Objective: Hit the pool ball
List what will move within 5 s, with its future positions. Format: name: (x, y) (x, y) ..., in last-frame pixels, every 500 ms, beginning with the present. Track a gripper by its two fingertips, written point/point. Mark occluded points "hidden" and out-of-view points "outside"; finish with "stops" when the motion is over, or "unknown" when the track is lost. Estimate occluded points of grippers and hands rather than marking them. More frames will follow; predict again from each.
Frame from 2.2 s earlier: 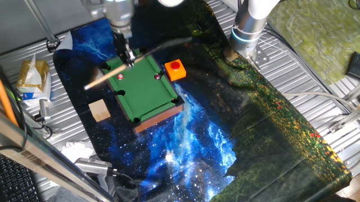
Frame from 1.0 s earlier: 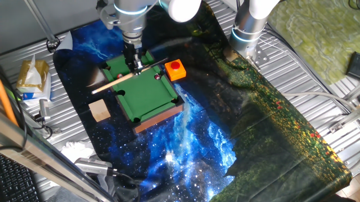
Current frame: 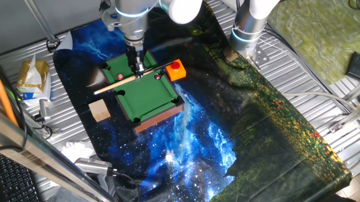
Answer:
wooden pool cue with black handle: (133, 77) (134, 77) (133, 78) (134, 80) (132, 83) stops
gripper: (137, 80)/(136, 78) (137, 80)/(136, 78) (138, 80)/(136, 78) (138, 80)/(136, 78) (137, 81)/(135, 79) (135, 85)/(132, 83) stops

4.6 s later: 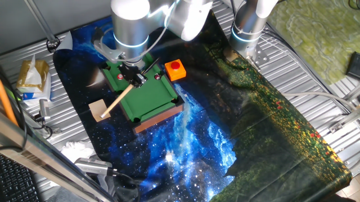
wooden pool cue with black handle: (131, 86) (132, 85) (138, 91) (142, 93) (145, 96) stops
gripper: (134, 88)/(132, 86) (134, 86)/(132, 84) (141, 91)/(138, 89) (146, 94)/(144, 92) (149, 97)/(146, 95) (149, 98)/(147, 96) (150, 99)/(146, 95) (152, 95)/(139, 86) (144, 81)/(132, 72) (132, 66)/(128, 64) (129, 62)/(129, 62)

